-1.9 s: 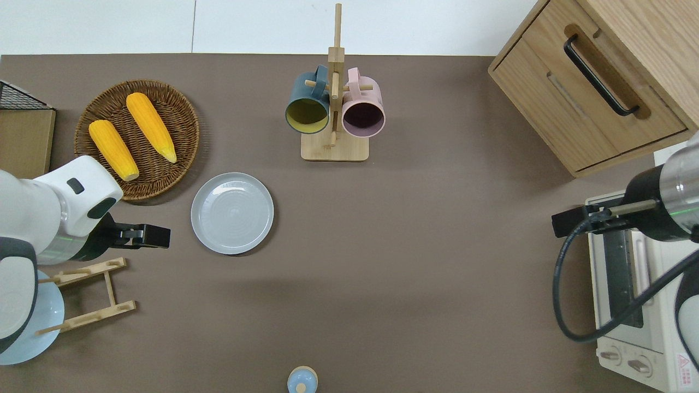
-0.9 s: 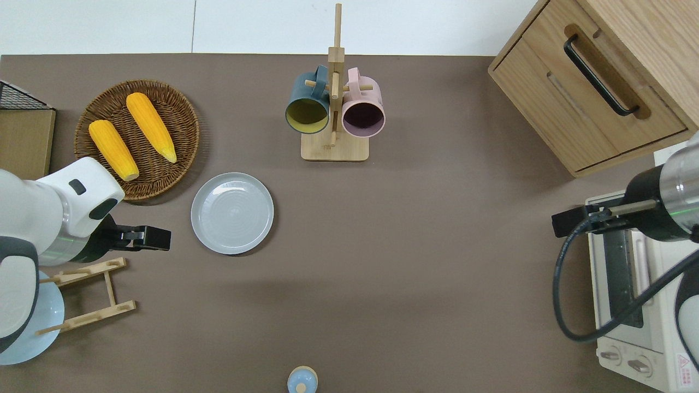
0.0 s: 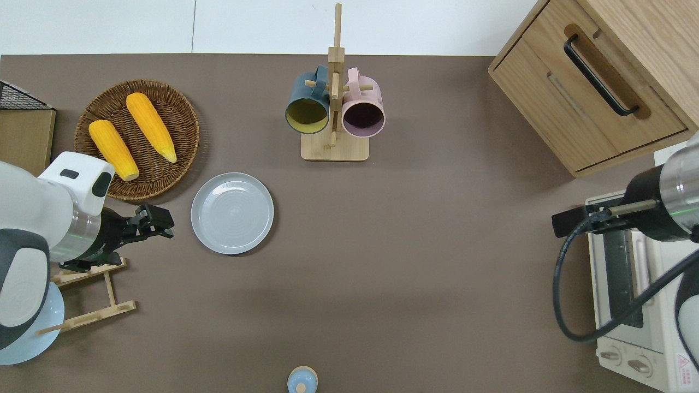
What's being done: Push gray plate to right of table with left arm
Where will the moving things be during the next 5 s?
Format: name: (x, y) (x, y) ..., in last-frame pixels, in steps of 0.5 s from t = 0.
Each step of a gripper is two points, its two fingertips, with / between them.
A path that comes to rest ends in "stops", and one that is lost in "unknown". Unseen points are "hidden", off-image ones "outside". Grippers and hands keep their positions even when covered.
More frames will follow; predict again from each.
gray plate: (233, 213) (233, 213) (233, 213) (233, 213) (233, 213) (233, 213) (233, 213) (233, 213) (244, 215) (258, 218) (279, 221)
robot's left gripper: (170, 236)/(124, 262) (187, 238)/(146, 266) (203, 237)/(167, 267) (212, 234)/(182, 266) (217, 239)/(191, 270) (229, 236)/(205, 266) (233, 235)/(209, 265) (227, 244)/(218, 255) (223, 244)/(222, 246) (237, 247)/(236, 248) (273, 255)/(272, 256)

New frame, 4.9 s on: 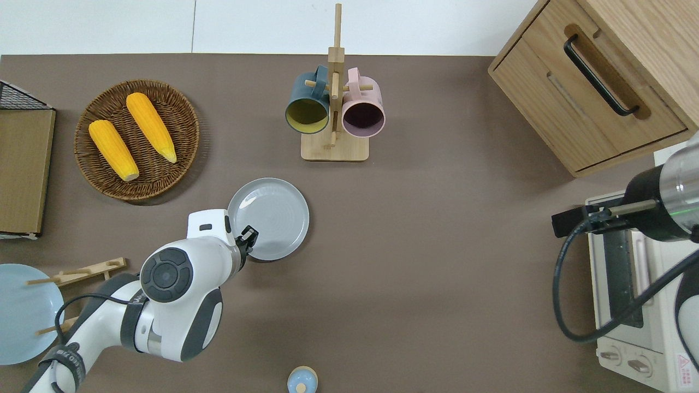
gray plate: (269, 219) (308, 226) (364, 227) (397, 231) (422, 242) (442, 251) (458, 250) stops
robot's left gripper: (260, 252)/(259, 254) (304, 260)/(303, 261) (345, 259)/(344, 260) (378, 260)/(377, 262) (403, 274)/(402, 275) (422, 284)/(421, 285) (442, 282)/(440, 284) (442, 282)/(439, 287) (443, 269)/(426, 292) (427, 249)/(403, 281) (390, 230)/(358, 255)

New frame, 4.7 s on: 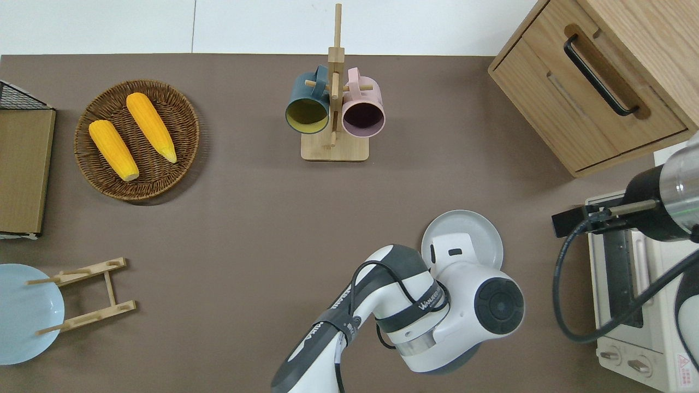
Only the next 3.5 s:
robot's left gripper: (406, 231)/(378, 260) (364, 218)/(328, 242) (283, 206)/(234, 223) (184, 186)/(129, 200) (90, 194)/(33, 196) (97, 205)/(43, 205) (138, 237)/(83, 239) (146, 240)/(92, 243)

